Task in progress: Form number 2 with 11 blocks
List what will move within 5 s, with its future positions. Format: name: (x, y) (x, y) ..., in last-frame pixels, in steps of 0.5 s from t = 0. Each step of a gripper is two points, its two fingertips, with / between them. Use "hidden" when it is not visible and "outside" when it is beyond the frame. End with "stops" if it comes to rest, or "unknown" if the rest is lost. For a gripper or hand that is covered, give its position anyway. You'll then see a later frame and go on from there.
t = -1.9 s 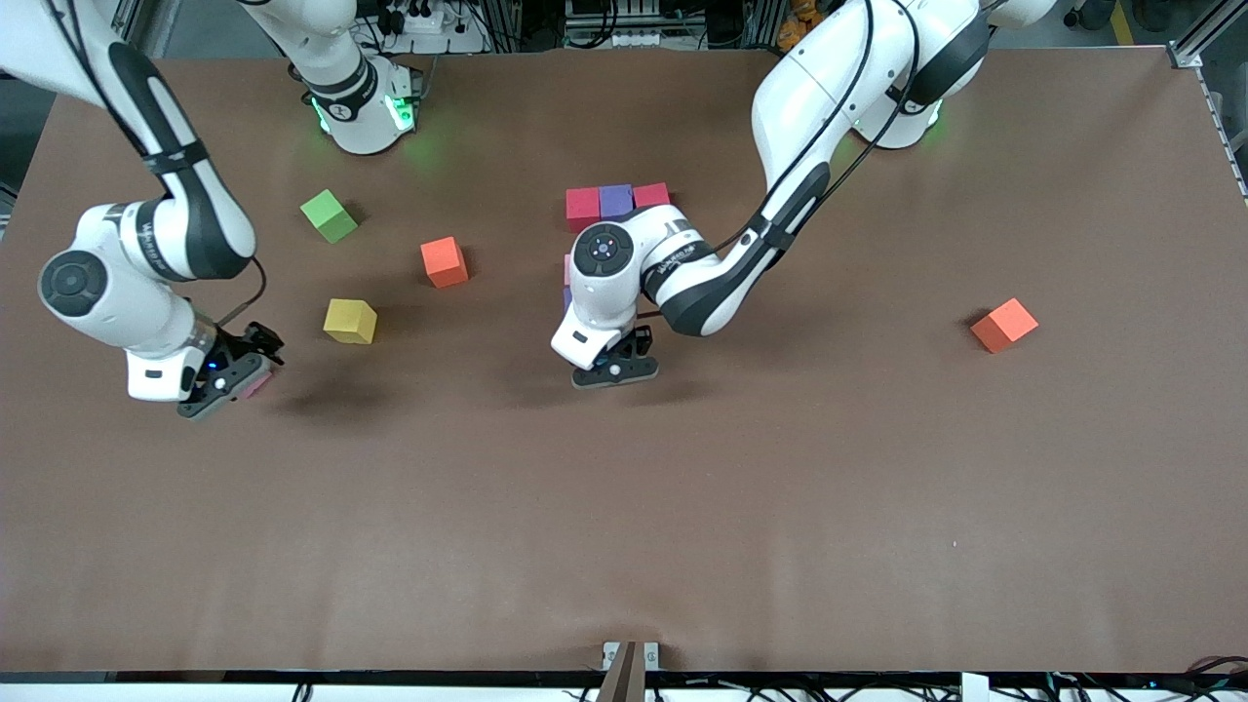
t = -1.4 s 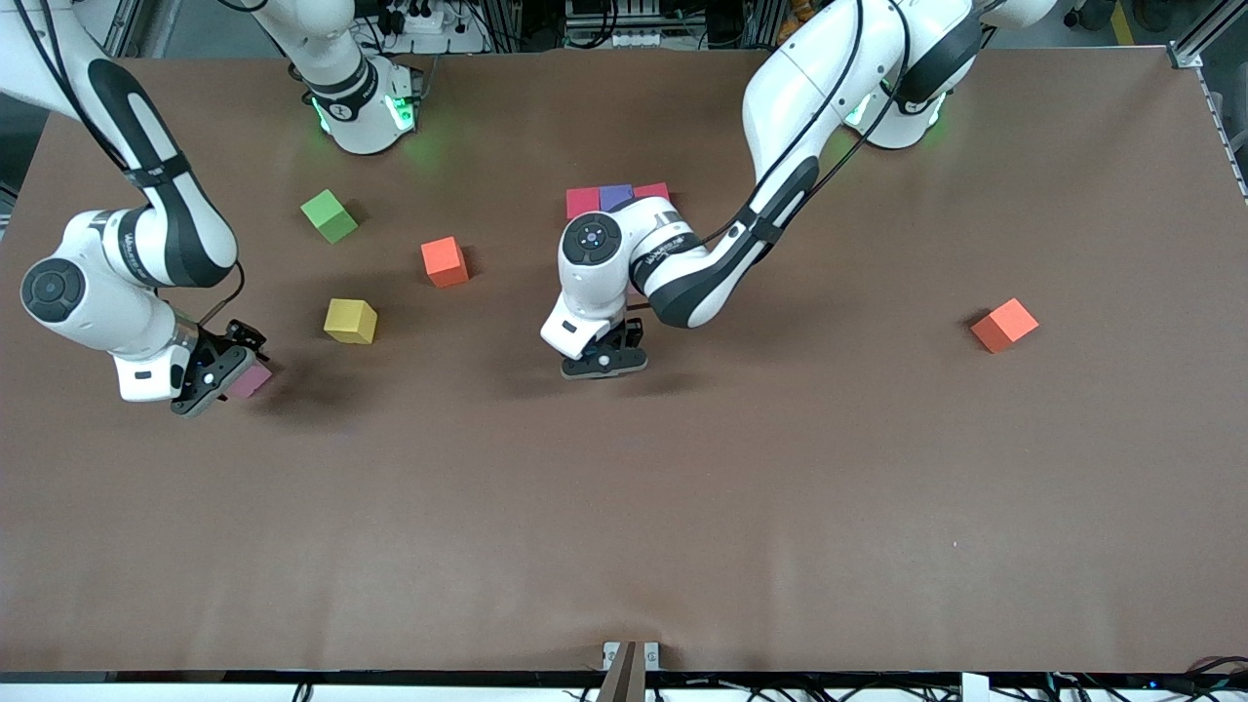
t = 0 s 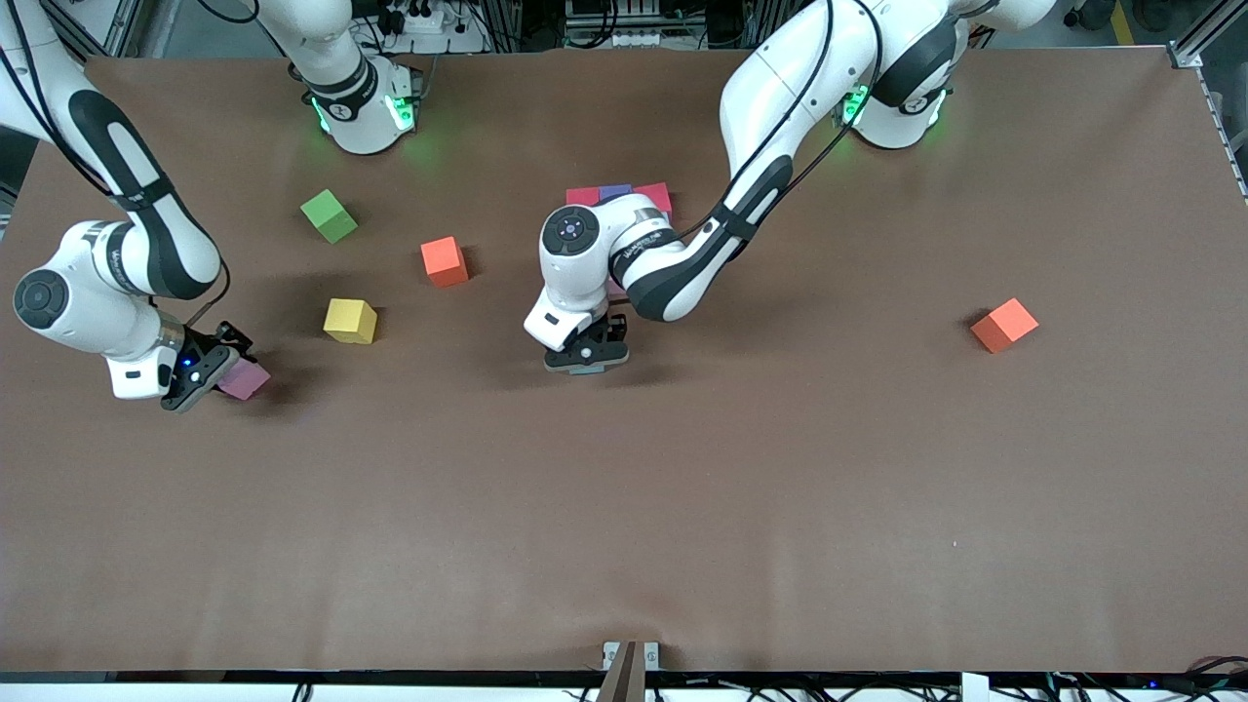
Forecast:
pink cube: (244, 376) (249, 378) (259, 380) (311, 388) (335, 389) (371, 388) (478, 362) (570, 329) (602, 338) (632, 349) (628, 345)
robot's left gripper: (569, 355)/(600, 350) (567, 353)/(598, 348) (566, 351)/(597, 347) (556, 351)/(605, 345) (561, 354)/(614, 344) (681, 427)/(729, 398) (809, 464)/(848, 423) (899, 421)/(931, 377) (985, 392)/(1012, 348) (1006, 363)/(1036, 322) (1003, 347)/(1034, 309)
robot's right gripper: (220, 387)/(249, 358) (230, 386)/(251, 363) (240, 389)/(261, 364) (290, 399)/(308, 371) (308, 405)/(323, 375) (353, 405)/(365, 373) (463, 377)/(472, 344) (559, 343)/(566, 312) (633, 350)/(636, 320) (632, 362)/(634, 334) (626, 360)/(628, 332)

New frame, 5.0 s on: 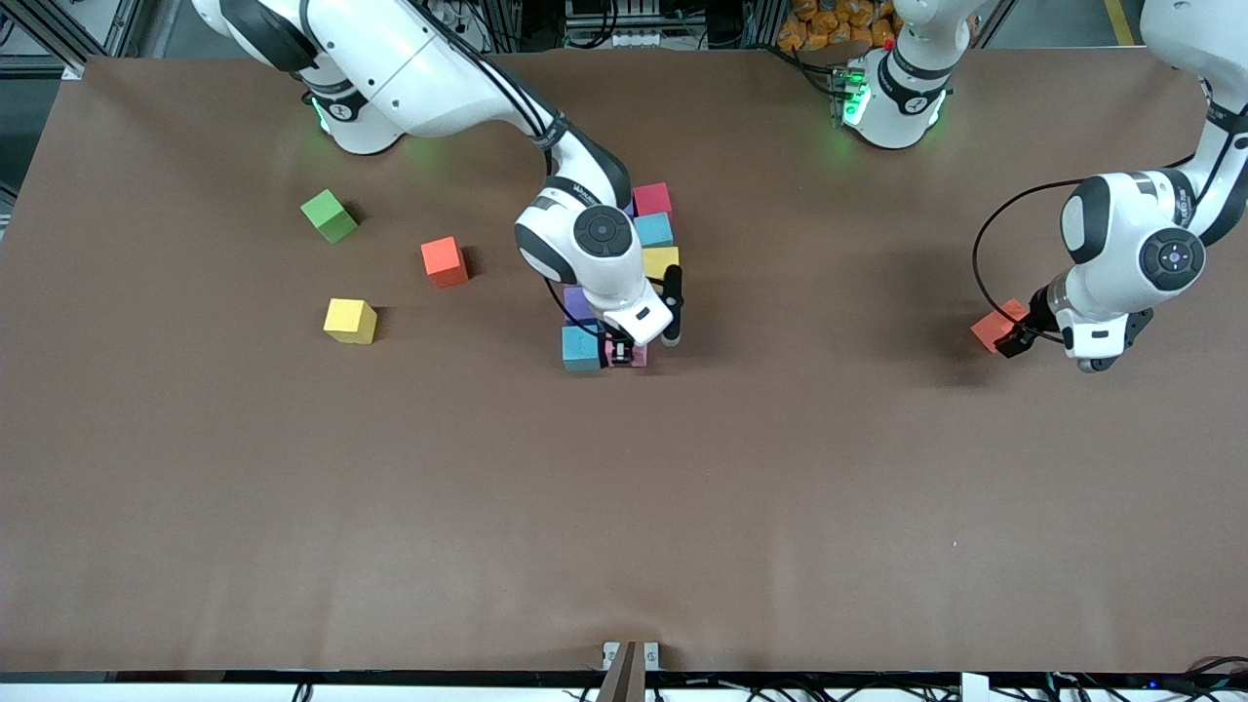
orange cube: (1004, 326) (1004, 326) (1004, 326) (998, 334) (992, 342) (975, 352) (922, 367) (835, 379) (758, 376) (702, 365) (679, 357)
robot's left gripper: (1003, 346)/(1034, 309) (1007, 339)/(1039, 304) (1006, 339)/(1037, 305) (1005, 339)/(1028, 313) (1005, 344)/(1023, 322) (981, 368)/(997, 343) (930, 385)/(942, 357) (849, 402)/(856, 370) (749, 393)/(751, 360) (702, 381)/(701, 349) (681, 373)/(679, 342)
robot's right gripper: (626, 360)/(627, 332) (621, 360)/(622, 332) (621, 362)/(622, 329) (622, 364)/(624, 326) (622, 358)/(624, 311) (552, 333)/(573, 281) (349, 356)/(406, 307) (174, 371)/(250, 336) (98, 312)/(180, 291) (59, 270)/(137, 263) (17, 240)/(96, 237)

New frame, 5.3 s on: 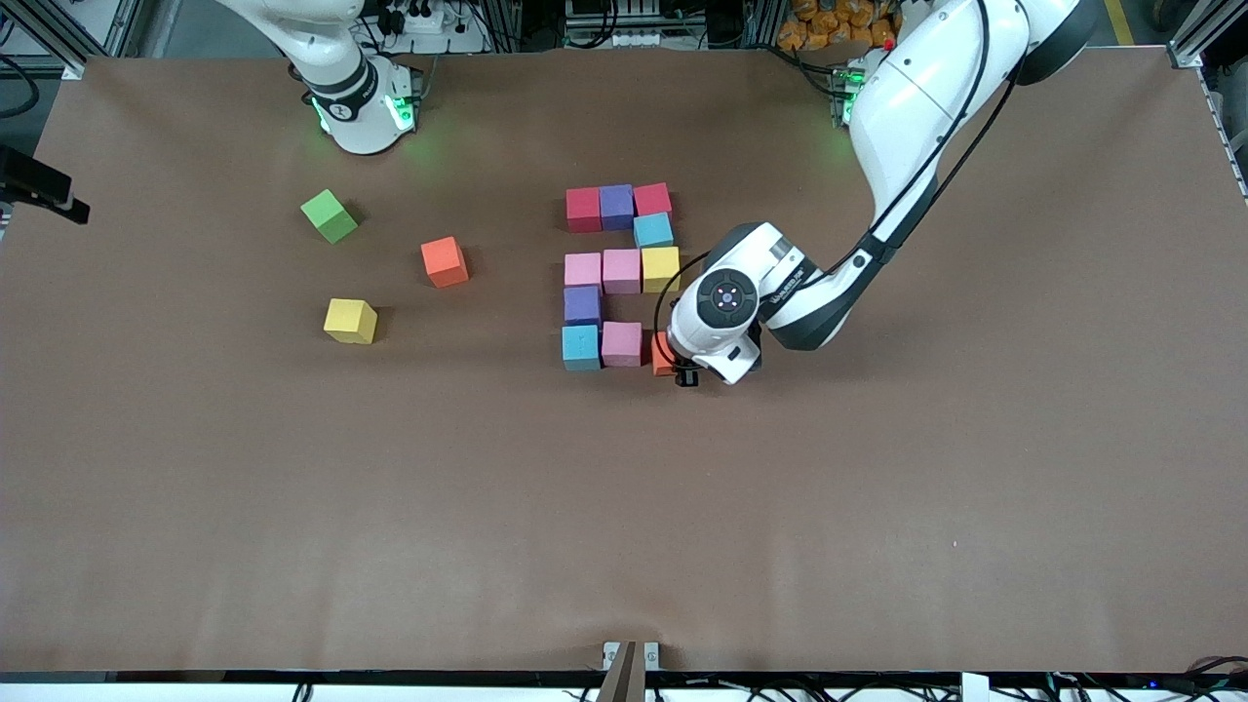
robot's left gripper: (677, 369)/(675, 338) (669, 358)/(667, 328) (667, 356)/(665, 326) (669, 358)/(667, 327) (671, 362)/(669, 331) (667, 360)/(665, 329) (663, 362)/(661, 332) (662, 368)/(660, 324) (670, 365)/(668, 315) (709, 369)/(711, 314) (856, 429)/(865, 368)
robot's right gripper: (6, 221)/(86, 218) outside/(45, 211) outside/(63, 233) outside/(80, 246) outside/(67, 242) outside/(48, 246) stops

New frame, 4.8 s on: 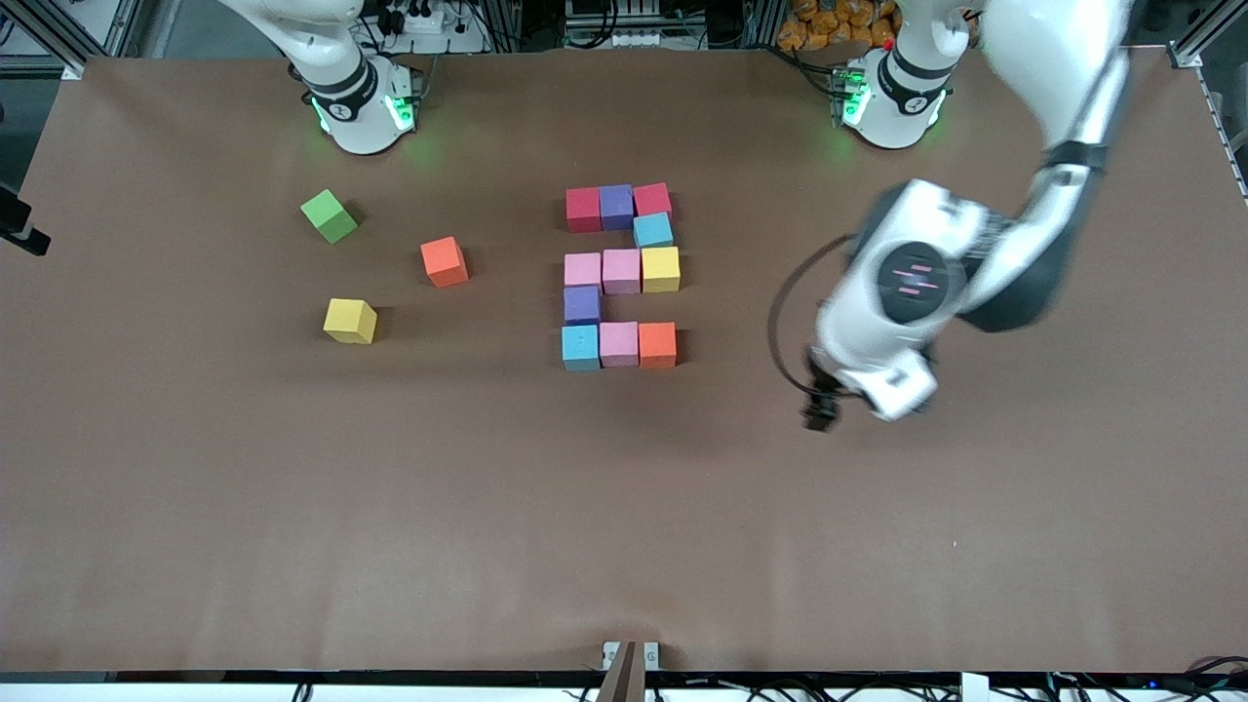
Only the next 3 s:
robot's left gripper: (806, 412)/(812, 352) (918, 426)/(938, 365) (996, 341)/(1055, 298) (1053, 236)/(1138, 220) (1081, 191)/(1169, 192) (1064, 193)/(1152, 201) (1064, 194)/(1152, 203)

